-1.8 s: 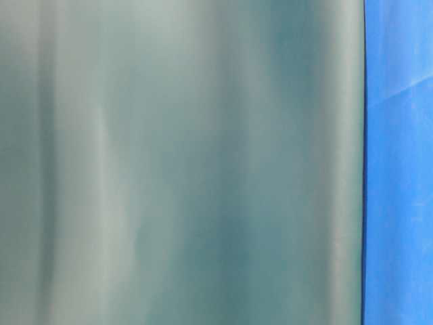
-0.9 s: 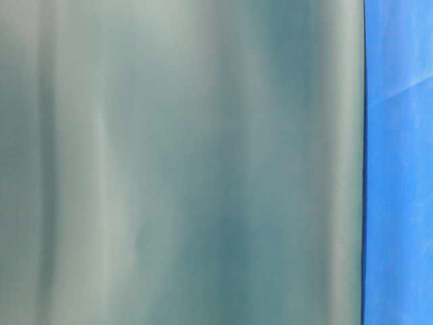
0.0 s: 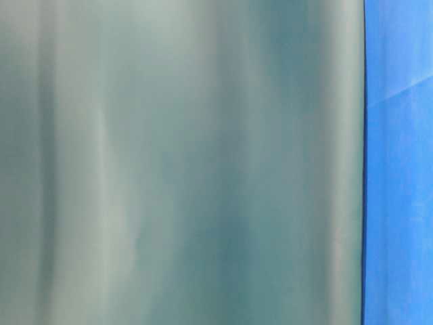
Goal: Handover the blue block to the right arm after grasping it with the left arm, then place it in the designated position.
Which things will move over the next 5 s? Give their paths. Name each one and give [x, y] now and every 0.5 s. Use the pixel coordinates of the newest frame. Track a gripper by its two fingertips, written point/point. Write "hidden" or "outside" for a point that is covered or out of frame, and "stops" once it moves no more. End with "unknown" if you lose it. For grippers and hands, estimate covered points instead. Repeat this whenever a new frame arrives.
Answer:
left gripper: outside outside outside outside [190, 165]/[200, 171] [214, 187]/[219, 191] [226, 194]/[229, 195] [229, 195]/[231, 196] [244, 195]/[244, 195] [285, 194]/[277, 194] [418, 197]/[401, 198]

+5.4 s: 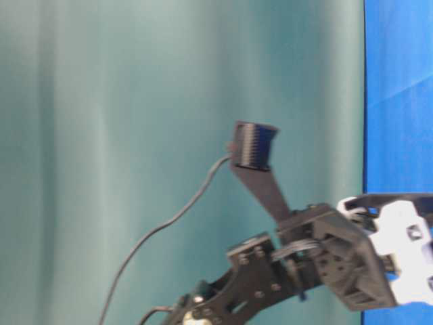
blue block: hidden hidden hidden hidden hidden [221, 221] [218, 222] [215, 223] [207, 211] [199, 198] [139, 203]
left gripper: outside outside outside outside outside [251, 223]/[246, 218] [249, 223]/[244, 219] [246, 224]/[241, 219] [236, 206]/[231, 203] [226, 187]/[222, 186] [150, 180]/[162, 183]

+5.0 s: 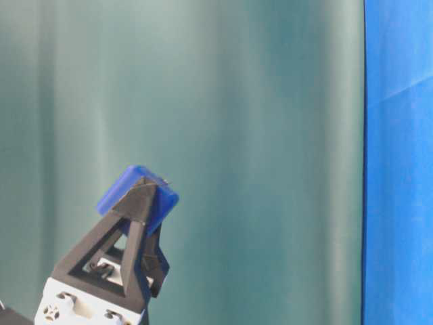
blue block: [138, 203] [116, 216] [109, 218] [107, 218] [107, 218] [107, 218] [106, 219] [106, 219] [104, 220] stops
left gripper: [148, 180]/[161, 183] [122, 192]/[139, 193] [114, 194]/[135, 195] [113, 194]/[133, 195] [112, 194]/[133, 195] [112, 194]/[133, 195] [112, 194]/[132, 196] [111, 195]/[131, 196] [110, 196]/[130, 197] stops
right gripper: outside outside [104, 1]/[97, 1] outside outside outside [153, 14]/[76, 28] [148, 103]/[71, 120] [146, 163]/[68, 177] [145, 211]/[66, 223] [145, 230]/[65, 241]

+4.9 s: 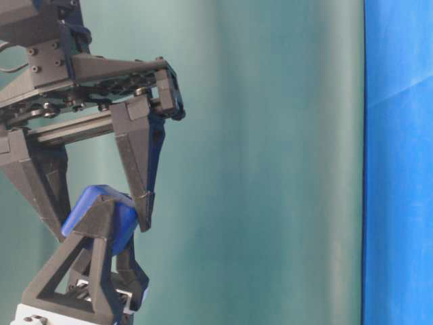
blue block: [101, 220] [102, 221] [103, 207] [103, 174] [103, 140] [104, 120] [108, 120] [117, 117] [124, 114] [129, 112] [135, 109]
left gripper: [108, 196]/[128, 198] [108, 197]/[128, 198] [107, 207]/[128, 205] [104, 228]/[127, 222] [100, 249]/[125, 238] [97, 261]/[123, 248] [96, 261]/[122, 248] stops
right gripper: [145, 230]/[65, 240] [146, 230]/[66, 241] [147, 215]/[68, 229] [147, 181]/[72, 198] [146, 147]/[76, 166] [146, 126]/[80, 148] [135, 126]/[86, 136] [126, 127]/[100, 122] [129, 126]/[110, 116] [135, 124]/[114, 114] [142, 121]/[119, 112]

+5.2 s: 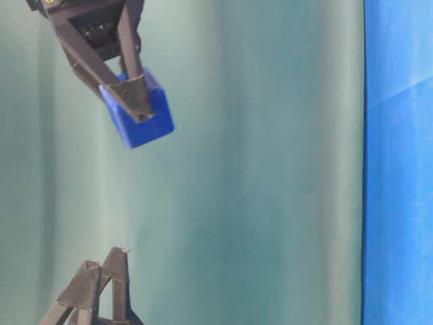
blue block: [137, 108] [193, 83] [207, 78] [216, 81] [318, 126] [426, 196] hidden hidden hidden hidden hidden
right gripper: [144, 120]/[120, 111] [208, 92]/[176, 90] [223, 86]/[190, 86] [234, 89]/[199, 90] [348, 134]/[305, 134] [432, 205]/[413, 202] outside outside outside outside [371, 196]/[359, 186]

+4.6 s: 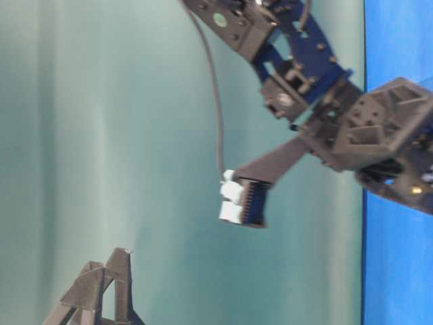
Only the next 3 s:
right gripper: outside [367, 195]/[355, 185] [240, 126]/[234, 122] [190, 99]/[186, 96] [129, 85]/[135, 88] [84, 85]/[103, 96] [86, 82]/[106, 94]

